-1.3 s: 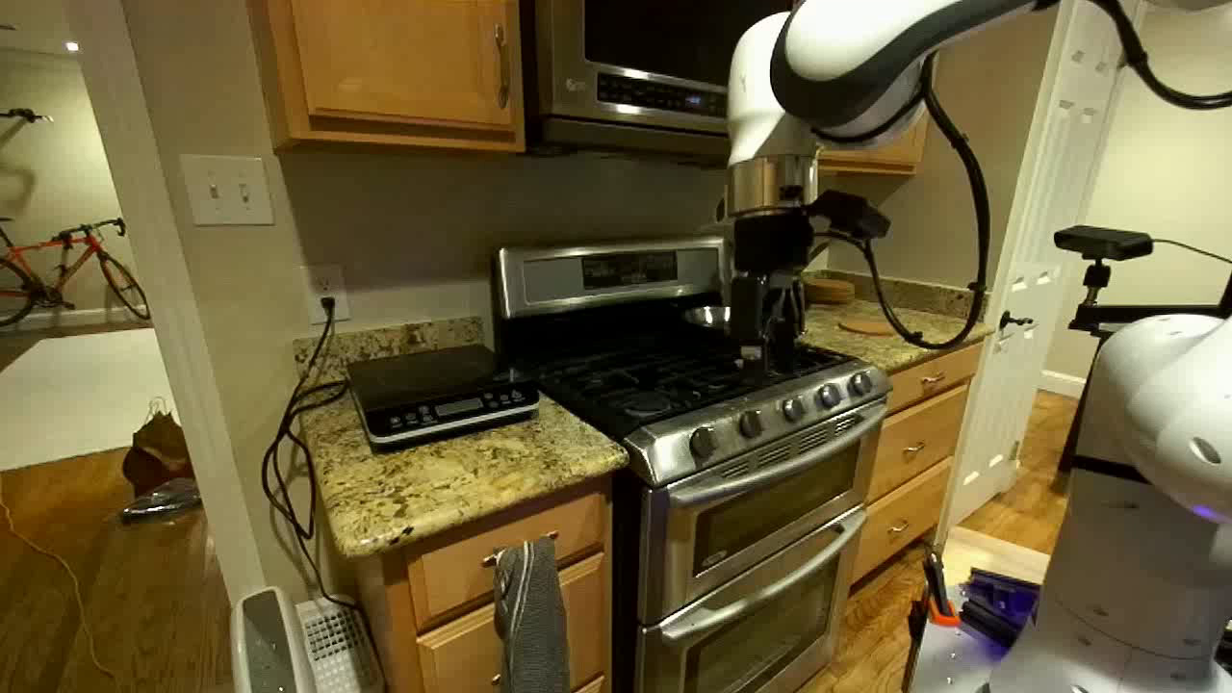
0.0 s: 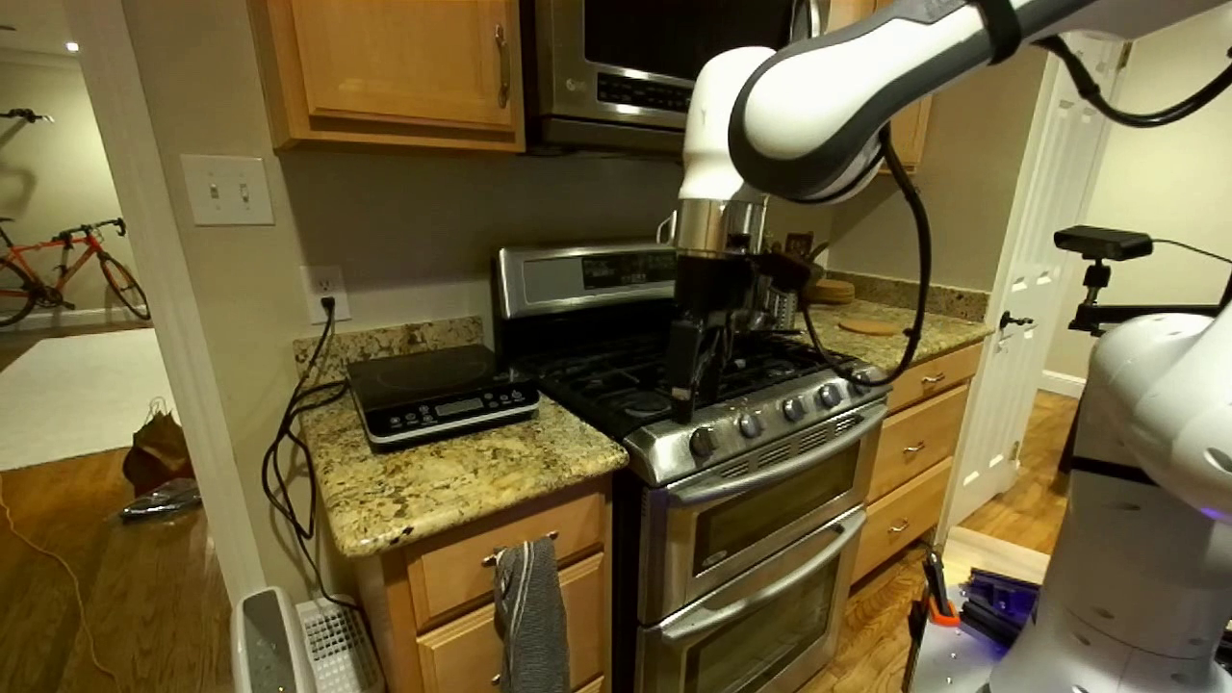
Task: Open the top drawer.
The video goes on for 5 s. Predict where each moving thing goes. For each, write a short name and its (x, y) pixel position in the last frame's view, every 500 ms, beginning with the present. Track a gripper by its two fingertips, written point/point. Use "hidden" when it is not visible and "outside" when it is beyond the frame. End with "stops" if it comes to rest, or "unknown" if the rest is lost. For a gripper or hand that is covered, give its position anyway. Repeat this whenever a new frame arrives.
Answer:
gripper: (706, 396)/(682, 417) (683, 436)/(664, 466) (667, 433)/(651, 467) (614, 465)/(610, 512) (604, 478)/(604, 527) (600, 486)/(601, 537) (589, 512)/(593, 564) (588, 513)/(593, 566) (581, 510)/(594, 564) (548, 531)/(562, 591) (524, 524)/(537, 589)

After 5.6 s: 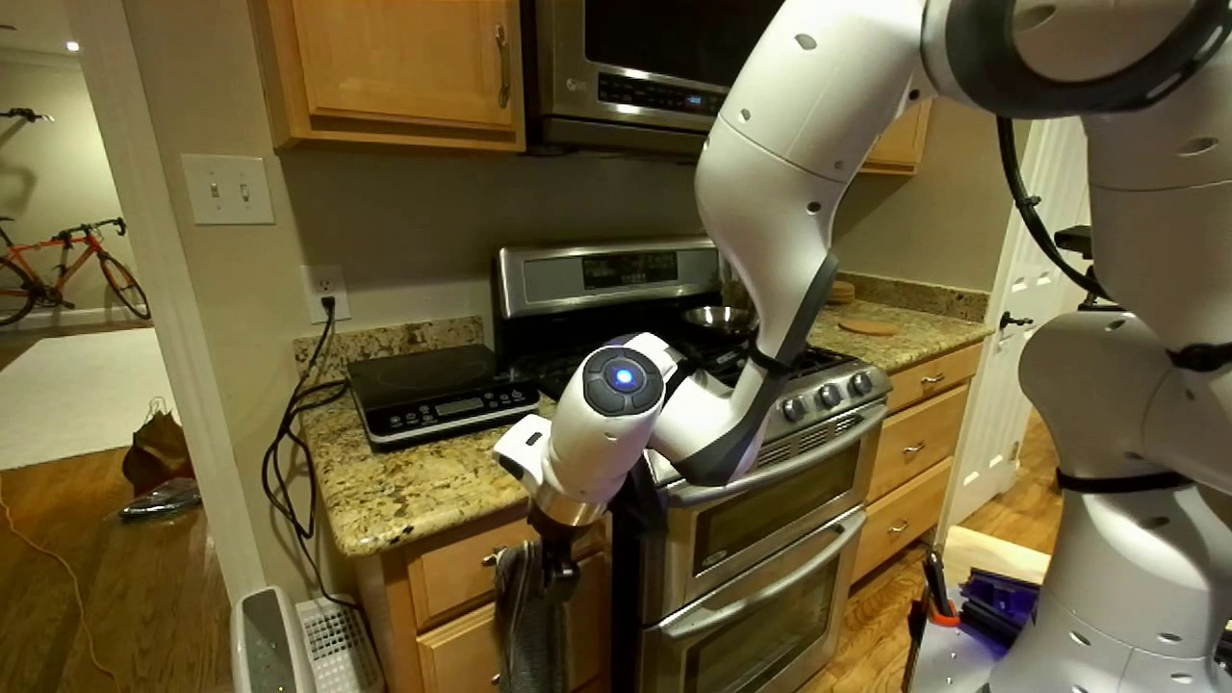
gripper: (534, 524)/(544, 589) (535, 531)/(552, 595) (544, 540)/(563, 603) (544, 539)/(561, 601) (542, 539)/(559, 600) (542, 540)/(558, 602) (539, 541)/(556, 602) (533, 538)/(551, 597) (528, 535)/(546, 592) (527, 539)/(539, 576) (528, 546)/(533, 560)

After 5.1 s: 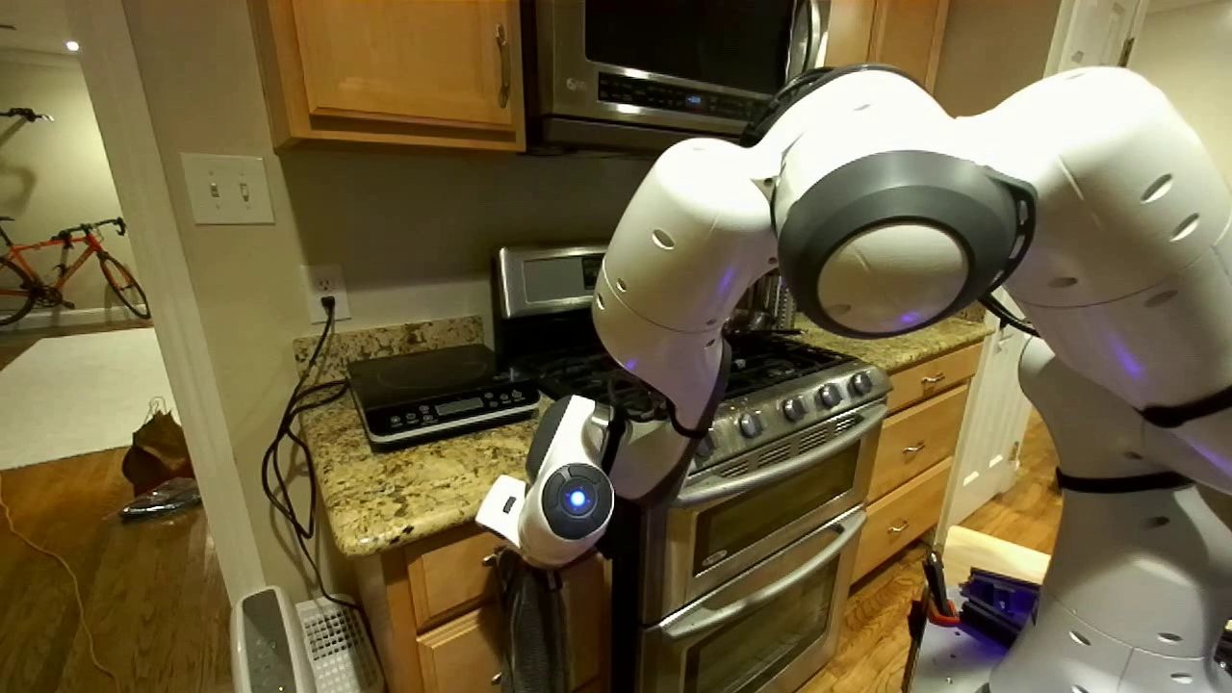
gripper: (528, 546)/(533, 560) (529, 547)/(534, 560) (550, 631)/(558, 647) (565, 647)/(577, 670) (553, 558)/(573, 610) (543, 516)/(563, 575) (531, 517)/(548, 575) (528, 528)/(543, 586) (528, 539)/(542, 596) (528, 545)/(538, 597) (525, 548)/(530, 572)

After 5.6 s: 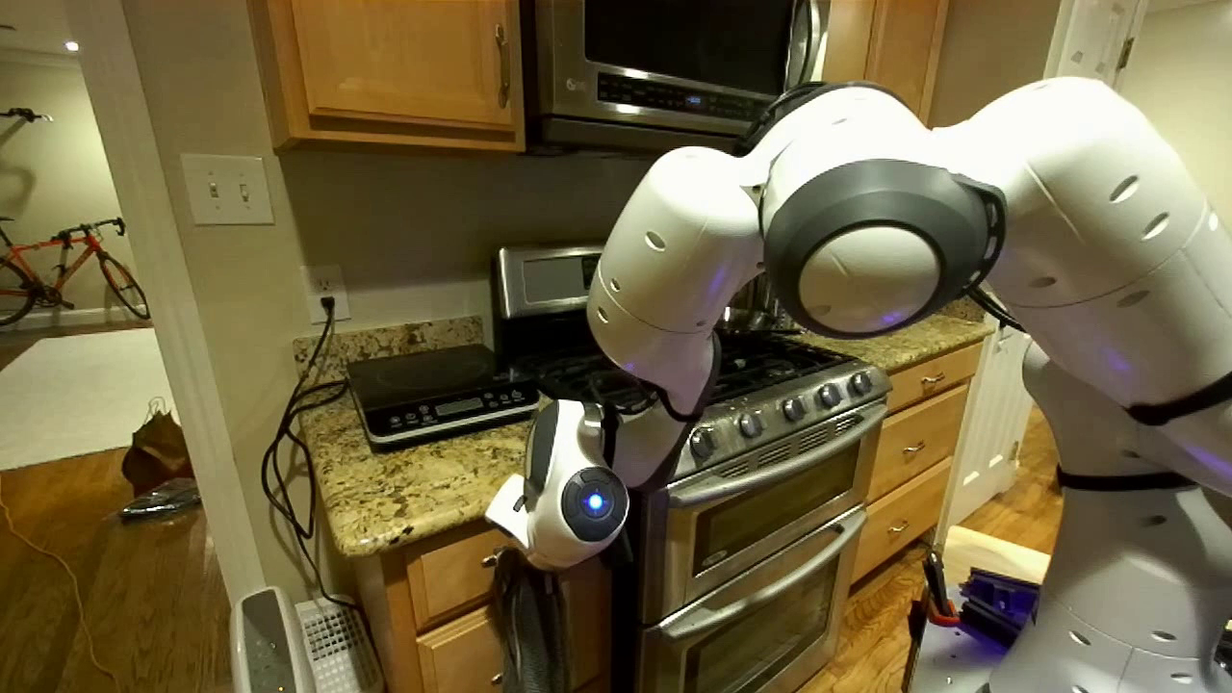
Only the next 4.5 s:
wooden drawer with metal handle: (510, 554) (512, 558) (514, 561) (517, 565) (529, 580) (540, 595) (551, 608) stops
gray dish towel: (531, 626) (534, 629) (537, 632) (540, 636) (559, 651) (578, 666) (595, 680) stops
gripper: (526, 550)/(529, 565) (525, 551)/(529, 565) (526, 554)/(532, 568) (530, 559)/(536, 574) (533, 563)/(539, 577) (561, 598)/(568, 614) (599, 648)/(606, 665) (604, 652)/outside (551, 631)/outside (540, 589)/(570, 672)

